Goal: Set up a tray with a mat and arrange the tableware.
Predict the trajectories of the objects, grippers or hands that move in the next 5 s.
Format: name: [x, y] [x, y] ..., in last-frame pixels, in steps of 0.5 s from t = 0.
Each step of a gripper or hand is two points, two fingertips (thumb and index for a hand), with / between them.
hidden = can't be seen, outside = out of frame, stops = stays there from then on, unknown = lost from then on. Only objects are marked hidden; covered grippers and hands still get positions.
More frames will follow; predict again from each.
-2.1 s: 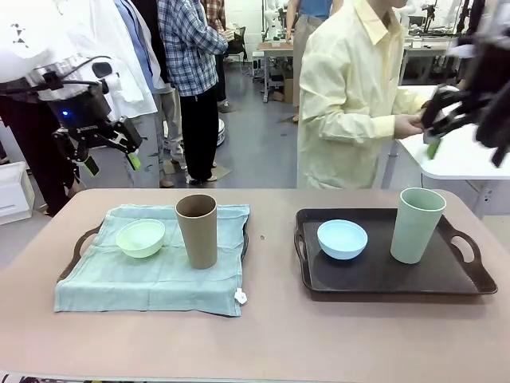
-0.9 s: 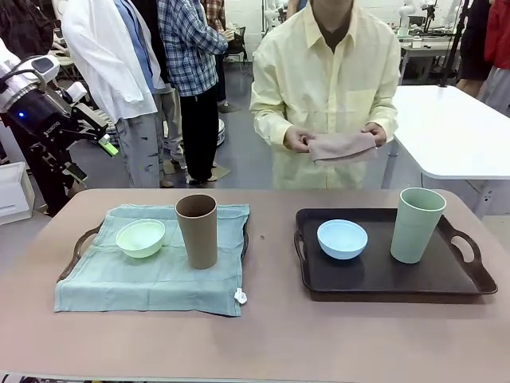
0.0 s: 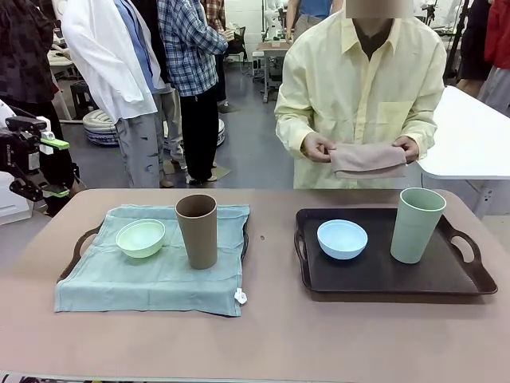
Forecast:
beige cloth mat: [367, 160] [373, 162] [367, 163] [362, 156] [356, 160] [352, 163] [353, 163] [353, 164] [347, 160] [347, 157] [341, 153]
hand on the left: [335, 147]/[332, 156] [339, 148]/[337, 156] [335, 147]/[332, 156] [329, 154]/[327, 164] [340, 136]/[341, 148] [348, 122]/[353, 135] [349, 123]/[354, 136] [346, 124]/[352, 137] [325, 122]/[328, 133] [300, 118]/[304, 129] [287, 105]/[291, 116]
hand on the right: [394, 144]/[399, 152] [398, 144]/[405, 152] [393, 147]/[400, 155] [384, 132]/[392, 140] [365, 128]/[371, 137] [351, 125]/[355, 134] [356, 123]/[358, 133] [357, 126]/[360, 135] [371, 130]/[376, 139] [399, 137]/[402, 146] [401, 145]/[404, 153]
robot's left gripper: [64, 150]/[64, 193] [77, 144]/[77, 186] [90, 140]/[87, 177] [92, 144]/[86, 179] [92, 145]/[87, 180] [96, 144]/[90, 178] [140, 131]/[123, 157] [187, 138]/[161, 157] [235, 159]/[204, 168] [262, 169]/[229, 173] [262, 170]/[229, 174]

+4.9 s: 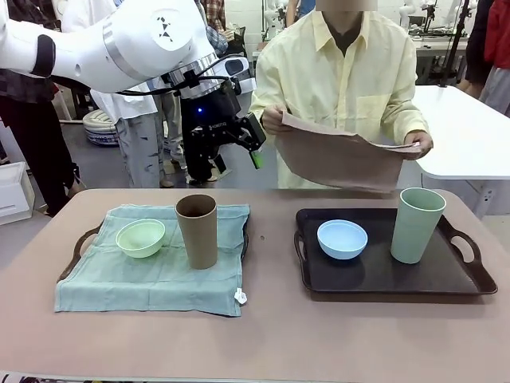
beige cloth mat: [343, 156] [333, 144] [338, 132] [339, 136] [338, 143] [338, 148] [338, 149] [338, 148] [350, 138] [353, 143] [350, 153]
hand on the left: [285, 114]/[289, 125] [292, 70]/[298, 77] [339, 64]/[339, 73] [348, 75]/[346, 84] [350, 92]/[347, 100] [351, 100]/[347, 108] [342, 102]/[341, 111] [337, 108]/[339, 116] [351, 86]/[353, 94] [346, 100]/[349, 108] outside
hand on the right: [406, 141]/[410, 150] [382, 158]/[380, 166] [367, 152]/[380, 177] [349, 101]/[344, 110] [352, 99]/[349, 107] [357, 104]/[357, 112] [347, 103]/[350, 112] [348, 102]/[350, 111] [364, 92]/[359, 99] [362, 103]/[360, 112] [355, 117]/[353, 126]
robot's left gripper: [259, 168]/[225, 172] [298, 181]/[261, 182] [321, 192]/[283, 195] [320, 188]/[281, 191] [317, 194]/[281, 197] [322, 209]/[285, 208] [317, 216]/[282, 212] [327, 225]/[291, 217] [333, 233]/[297, 226] [327, 237]/[292, 229] [326, 237]/[291, 230]
robot's right gripper: outside outside [496, 191]/outside [502, 192]/outside [473, 205]/[492, 227] [448, 211]/[465, 232] [427, 211]/[444, 232] [424, 217]/[440, 237] [415, 217]/[429, 237] [406, 220]/[419, 240] [400, 221]/[413, 241]

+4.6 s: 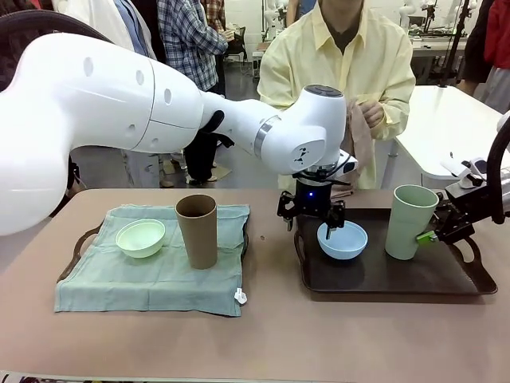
light blue bowl: [343, 239] [343, 239] [343, 239] [343, 239] [342, 239] [341, 238] [340, 236] [347, 200] [353, 164] [352, 160] [350, 159]
tall green cup: [410, 222] [409, 222] [407, 222] [407, 222] [406, 221] [406, 220] [406, 219] [422, 182] [437, 144] [440, 142] [442, 143]
beige cloth mat: [353, 144] [349, 155] [346, 150] [350, 136] [350, 140] [350, 143] [349, 147] [350, 139] [351, 132] [356, 152] [358, 169]
hand on the left: [344, 105]/[347, 113] outside outside outside outside outside [290, 116]/[293, 124] [284, 101]/[288, 109] [279, 87]/[283, 93] [298, 109]/[301, 118] [295, 130]/[299, 140]
hand on the right: [361, 107]/[360, 116] [353, 120]/[352, 129] [353, 115]/[351, 125] [359, 100]/[357, 110] [367, 101]/[368, 111] [385, 103]/[390, 112] [404, 105]/[413, 113] [417, 85]/[417, 94] [430, 65]/[422, 74] [450, 96]/[442, 105] [452, 130]/[444, 139]
robot's left gripper: [327, 237]/[291, 229] [326, 237]/[291, 230] [329, 239]/[294, 233] [323, 241]/[313, 240] [319, 242]/[316, 241] [320, 237]/[318, 237] [318, 236]/[316, 235] [319, 202]/[317, 202] [327, 167]/[325, 167] [324, 159]/[322, 159] [323, 161]/[321, 161]
robot's right gripper: [403, 220]/[417, 240] [398, 221]/[412, 241] [392, 224]/[406, 244] [392, 229]/[400, 241] [390, 230]/[399, 242] [392, 233]/[396, 239] [391, 224]/[403, 241] [404, 183]/[418, 202] [415, 153]/[430, 171] [420, 152]/[435, 168] [421, 153]/[436, 169]

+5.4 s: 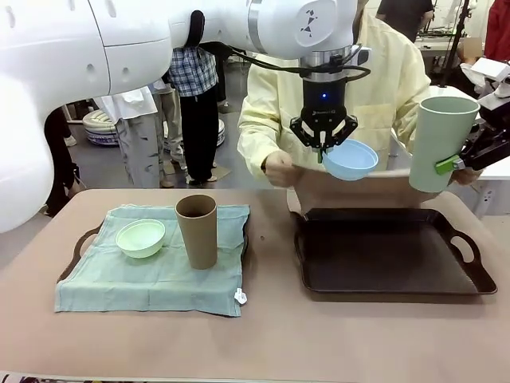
light blue bowl: [350, 160] [350, 160] [350, 160] [350, 160] [350, 160] [350, 160] [350, 160] [350, 160] [350, 163] [352, 198] [352, 218]
tall green cup: [441, 144] [441, 143] [442, 143] [442, 143] [442, 143] [442, 143] [442, 143] [442, 143] [441, 145] [433, 184] [429, 206]
beige cloth mat: [367, 188] [378, 209] [386, 233] [391, 260] stops
hand on the left: [292, 164]/[298, 172] [302, 195]/[305, 205] [306, 232]/[306, 248] [307, 273]/[301, 297] [306, 243]/[298, 259] [303, 203]/[294, 208] [295, 194]/[289, 198] [283, 186]/[280, 191] outside outside outside
hand on the right: [458, 167]/[450, 176] [485, 194]/[478, 209] [498, 230]/[495, 249] [501, 271]/[506, 294] [467, 240]/[473, 256] [431, 201]/[438, 208] [430, 194]/[437, 201] [430, 174]/[433, 184] outside [387, 191]/[390, 200] outside
robot's left gripper: [323, 161]/[321, 161] [323, 161]/[321, 161] [323, 161]/[321, 161] [323, 161]/[321, 161] [323, 161]/[321, 161] [323, 161]/[321, 161] [323, 161]/[321, 161] [323, 161]/[321, 161] [324, 167]/[322, 167] [328, 201]/[326, 202] [328, 219]/[326, 219]
robot's right gripper: [421, 153]/[436, 169] [421, 153]/[436, 169] [421, 153]/[436, 169] [421, 153]/[436, 169] [421, 153]/[436, 169] [421, 153]/[436, 169] [421, 153]/[436, 169] [421, 153]/[436, 169] [420, 157]/[436, 174] [411, 193]/[429, 212] [408, 212]/[426, 230]

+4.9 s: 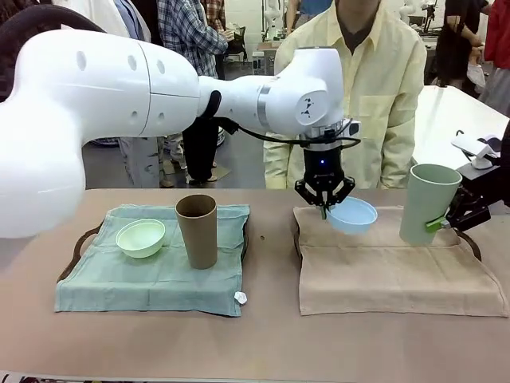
light blue bowl: [351, 215] [352, 228] [352, 234] stops
tall green cup: [429, 204] [428, 215] [423, 219] [420, 222] stops
robot's left gripper: [327, 217]/[325, 217] [329, 229]/[327, 229] [329, 235]/[328, 234] [330, 238]/[328, 237] [345, 235]/[316, 233] [342, 225]/[314, 224] [341, 208]/[306, 206] [329, 177]/[293, 172] [307, 155]/[269, 147] [295, 151]/[257, 144] [298, 152]/[259, 145]
robot's right gripper: [408, 209]/[426, 227] [408, 220]/[426, 238] [405, 224]/[421, 243] [399, 227]/[416, 247] [402, 223]/[421, 246] [428, 212]/[447, 234] [458, 200]/[468, 213] [484, 176]/[478, 183] [495, 150]/[471, 161] [502, 143]/[470, 157] [504, 140]/[472, 154]

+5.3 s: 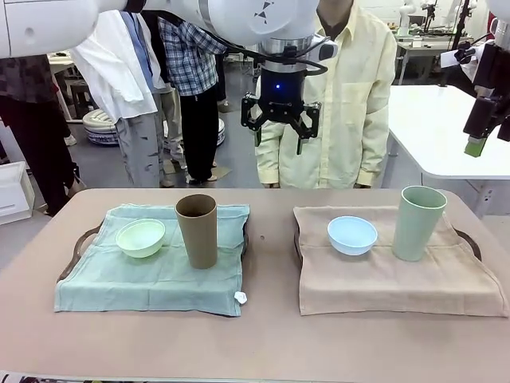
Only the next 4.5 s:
robot's left gripper: [297, 152]/[259, 145] [297, 152]/[259, 145] [279, 156]/[240, 151] [205, 142]/[167, 147] [158, 143]/[126, 162] [124, 140]/[99, 167] [133, 141]/[107, 168] [67, 117]/[52, 154] [38, 105]/[35, 147] [9, 112]/[7, 156]
robot's right gripper: [504, 140]/[472, 154] [504, 140]/[472, 154] [505, 156]/[473, 169] [507, 188]/[476, 188] outside outside outside outside outside outside

